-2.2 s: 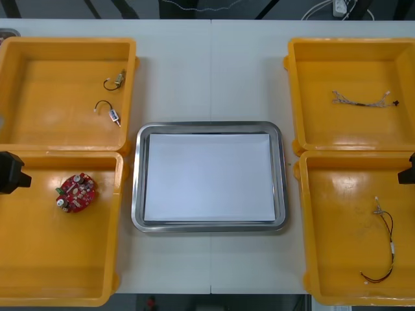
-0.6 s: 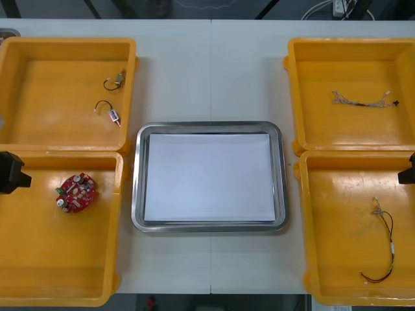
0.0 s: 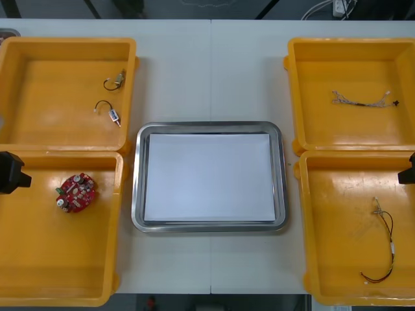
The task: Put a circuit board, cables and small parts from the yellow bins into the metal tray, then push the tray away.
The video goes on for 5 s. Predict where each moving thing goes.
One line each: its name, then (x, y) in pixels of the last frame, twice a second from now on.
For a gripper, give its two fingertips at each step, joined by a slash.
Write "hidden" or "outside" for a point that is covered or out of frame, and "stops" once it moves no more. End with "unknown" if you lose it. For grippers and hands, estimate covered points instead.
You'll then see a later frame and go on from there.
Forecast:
robot's left gripper: (27, 184)/(2, 185) (27, 184)/(2, 185) (27, 184)/(1, 185) (27, 184)/(1, 185) (29, 192)/(3, 193) (44, 186)/(20, 187) (65, 192)/(44, 194) (68, 197)/(47, 200) (73, 201)/(53, 204) (72, 204)/(53, 206) (70, 203)/(64, 204)
robot's right gripper: (399, 180)/outside (399, 180)/outside (399, 180)/outside (399, 180)/outside (401, 184)/outside (405, 196)/outside (395, 211)/outside (384, 231)/(407, 234) (382, 248)/(404, 250) (378, 252)/(400, 255) (388, 251)/(389, 251)

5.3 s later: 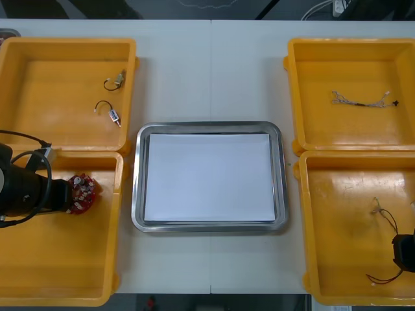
round red circuit board: (77, 194) (71, 192) (101, 186) (142, 187) (174, 190) (178, 194) (177, 199) stops
red, black and yellow cable: (389, 242) (407, 231) (401, 215) (393, 203) (388, 200) (388, 198) (388, 199) (388, 199) (368, 198) (311, 203) (276, 203)
robot's left gripper: (70, 203)/(64, 204) (59, 201)/(53, 201) (74, 189)/(68, 188) (127, 190)/(121, 186) (168, 194)/(162, 190) (166, 191)/(161, 188) (168, 199)/(163, 195) (173, 202)/(157, 190) (161, 181)/(144, 169) (141, 138)/(120, 132) (112, 113)/(91, 117)
robot's right gripper: (397, 251)/(398, 251) outside outside (403, 197)/(404, 196) (399, 191)/(400, 191) (399, 190)/(400, 189) (399, 190)/(400, 189) (398, 191)/(399, 190) (380, 189)/(380, 189) (315, 190)/(315, 190) (254, 190)/(254, 190)

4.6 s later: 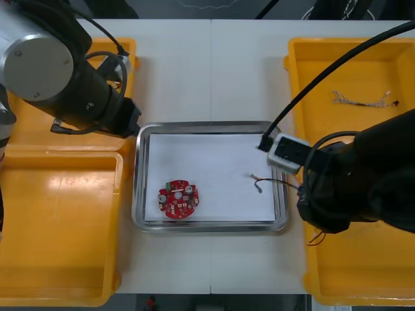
red, black and yellow cable: (298, 204) (270, 203) (242, 201) (237, 201) stops
small silver solenoid with wire: hidden hidden (110, 113) (110, 113) (110, 113) (110, 113) (110, 113) (110, 113) (111, 113) (111, 108) (110, 98)
robot's left gripper: (135, 132)/(113, 129) (108, 109)/(87, 114) (100, 107)/(80, 115) (99, 103)/(79, 112) (104, 101)/(85, 111) (119, 111)/(102, 120) (125, 116)/(107, 124) (126, 114)/(109, 122) (118, 118)/(118, 118) (118, 117)/(117, 117) (110, 102)/(109, 102)
robot's right gripper: (299, 192)/(299, 191) (249, 190)/(249, 189) (239, 189)/(239, 189) (240, 197)/(240, 197) (242, 195)/(242, 191) (245, 202)/(245, 180) (271, 187)/(273, 163) (277, 142)/(289, 119) (307, 108)/(329, 97) (349, 97)/(374, 95) (377, 85)/(403, 89)

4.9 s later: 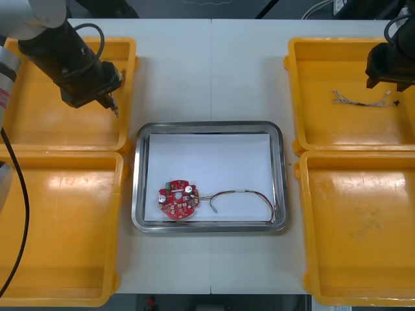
grey twisted cable: (365, 101) (365, 101) (365, 101) (365, 101) (365, 101) (364, 99) (364, 97) (363, 95) (369, 76) (375, 57) (314, 76)
small silver solenoid with wire: (109, 102) (117, 84) (155, 119) (160, 154) stops
robot's left gripper: (111, 107)/(111, 107) (117, 87)/(117, 87) (155, 122)/(154, 122) (160, 156)/(160, 156) (160, 159)/(160, 159) (169, 156)/(150, 158) (168, 151)/(146, 153) (142, 117)/(120, 118) (100, 96)/(79, 101) (95, 76)/(75, 78) (101, 72)/(84, 77)
robot's right gripper: (370, 87)/(396, 91) (380, 71)/(400, 84) (374, 69)/(384, 87) (360, 85)/(365, 102) (350, 98)/(353, 115) (349, 101)/(353, 117) (351, 109)/(351, 109) (357, 102)/(357, 102) (385, 87)/(385, 87) (376, 61)/(376, 62) (322, 82)/(322, 82)

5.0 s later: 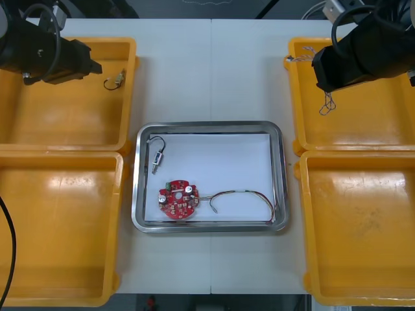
grey twisted cable: (314, 76) (279, 114) (262, 130) (245, 146) (232, 159) stops
small brass solenoid with wire: (117, 80) (117, 80) (117, 80) (117, 80) (117, 80) hidden hidden hidden (101, 63) (132, 80) hidden
robot's left gripper: (101, 72)/(84, 77) (109, 72)/(93, 74) (114, 75)/(98, 78) (121, 78)/(105, 81) (125, 80)/(109, 82) (121, 81)/(113, 82) (120, 82)/(116, 83) (111, 81)/(107, 83) (106, 66)/(101, 68) (146, 91)/(140, 92) (177, 140)/(172, 141)
robot's right gripper: (322, 82)/(322, 82) (289, 115)/(289, 115) (262, 131)/(262, 130) (245, 145)/(245, 145) (242, 162)/(242, 151) (249, 167)/(251, 147) (260, 151)/(265, 130) (273, 106)/(291, 89) (321, 120)/(344, 111) (363, 151)/(388, 149) (384, 179)/(409, 180)

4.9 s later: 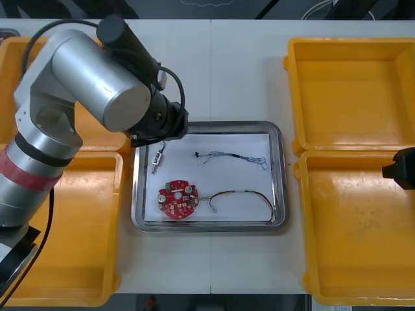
robot's left gripper: (174, 134)/(168, 135) (183, 154)/(175, 155) (189, 154)/(169, 154) (161, 134)/(139, 137) (105, 143)/(82, 143) (58, 168)/(34, 169) (34, 186)/(8, 188) (30, 186)/(4, 189) stops
robot's right gripper: (384, 174)/(409, 174) (384, 185)/(410, 185) (383, 186)/(408, 186) (375, 185)/(399, 180) (352, 170)/(374, 160) (315, 168)/(332, 153) (269, 183)/(282, 164) (239, 191)/(245, 168) (227, 212)/(229, 188) (216, 235)/(217, 212) (214, 243)/(214, 220)

